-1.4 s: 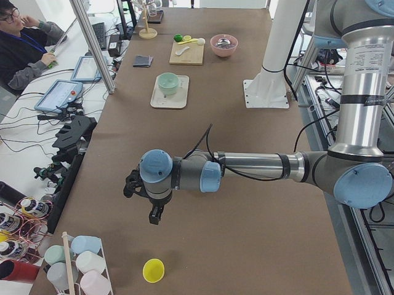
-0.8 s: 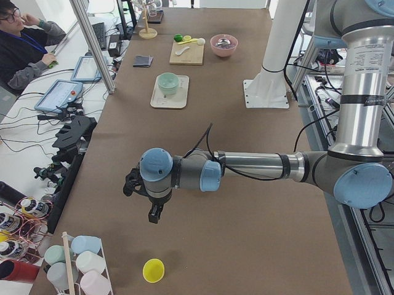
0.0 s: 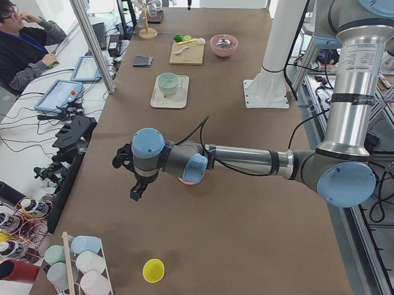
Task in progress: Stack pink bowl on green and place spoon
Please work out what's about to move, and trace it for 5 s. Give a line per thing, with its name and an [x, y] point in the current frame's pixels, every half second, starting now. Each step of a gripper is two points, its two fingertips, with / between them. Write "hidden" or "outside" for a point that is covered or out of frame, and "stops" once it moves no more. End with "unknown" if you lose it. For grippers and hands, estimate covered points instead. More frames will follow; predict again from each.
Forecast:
small pink bowl: [190, 175] [190, 175] [190, 175] [190, 175] [190, 175] [190, 175] [190, 175] [190, 175] [187, 158] [183, 134] [178, 111]
robot's left gripper: [139, 196]/[153, 177] [141, 188]/[153, 169] [145, 178]/[158, 162] [168, 190]/[178, 174] [184, 194]/[191, 177] [186, 188]/[190, 178] [184, 185]/[187, 178] [184, 185]/[186, 179] [184, 181]/[185, 180] [174, 163]/[174, 163] [170, 125]/[170, 124]
robot's right gripper: [189, 9]/[189, 4] [187, 11]/[186, 6] [186, 18]/[183, 12] [188, 24]/[184, 19] stops

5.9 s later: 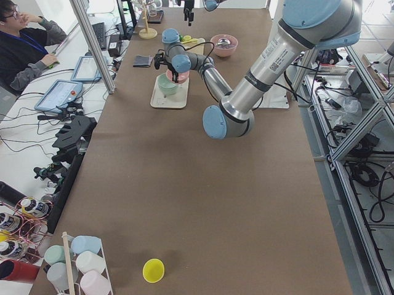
small pink bowl: [177, 76] [171, 75] [169, 76] stops
robot's left gripper: [176, 82]/[176, 81] [170, 81]/[170, 81] [166, 81]/[166, 81] [167, 84]/[167, 83] [169, 85]/[169, 85] [169, 86]/[169, 85] [168, 86]/[168, 85] [167, 86]/[167, 85] [168, 86]/[168, 85] [167, 85]/[167, 85] [164, 91]/[166, 84]

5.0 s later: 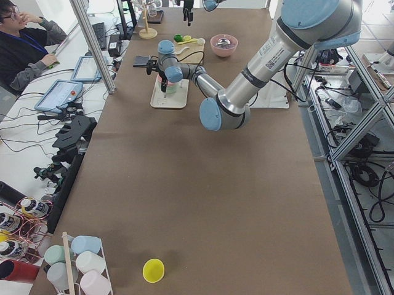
robot's left gripper: [164, 92]/[166, 84] [158, 100]/[161, 87] [148, 128]/[154, 113] [144, 172]/[153, 155] [155, 207]/[164, 187] [159, 212]/[168, 191] stops
robot's right gripper: [188, 26]/[185, 21] [189, 26]/[185, 21] [188, 27]/[184, 22] [187, 28]/[184, 23] [186, 30]/[182, 24] [185, 40]/[180, 34] [188, 49]/[182, 44] [186, 52]/[180, 47] stops

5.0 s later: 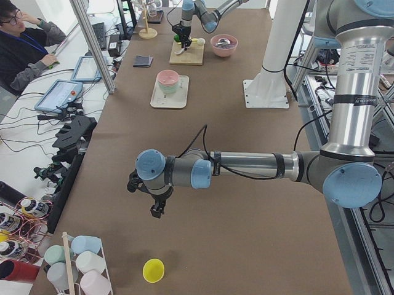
white spoon: [182, 51] [181, 51] [179, 51] [178, 53] [176, 54] [174, 63] [171, 74] [172, 76] stops
robot's right gripper: [185, 50]/[182, 47] [184, 50]/[182, 48] [182, 46]/[181, 45] [178, 41]/[177, 40] [179, 53]/[179, 51] [175, 68]/[175, 67] [175, 77]/[176, 75] [174, 76]/[175, 74] [175, 76]/[175, 74] [175, 77]/[175, 73] [173, 77]/[174, 67]

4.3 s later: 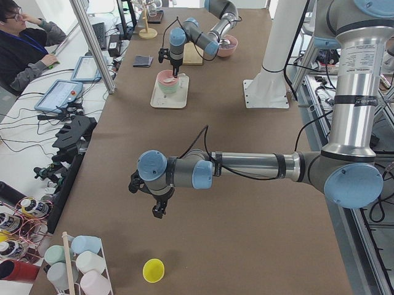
robot's left gripper: [163, 212]/[172, 191] [163, 212]/[172, 191] [165, 213]/[172, 192] [172, 210]/[176, 188] [180, 207]/[182, 185] [180, 207]/[182, 184] [177, 203]/[180, 180] stops
robot's right gripper: [175, 77]/[175, 74] [174, 78]/[175, 69] [170, 71]/[172, 61] [165, 50]/[167, 42] [168, 18]/[170, 13] [186, 4]/outside [199, 2]/outside [201, 2]/outside stops

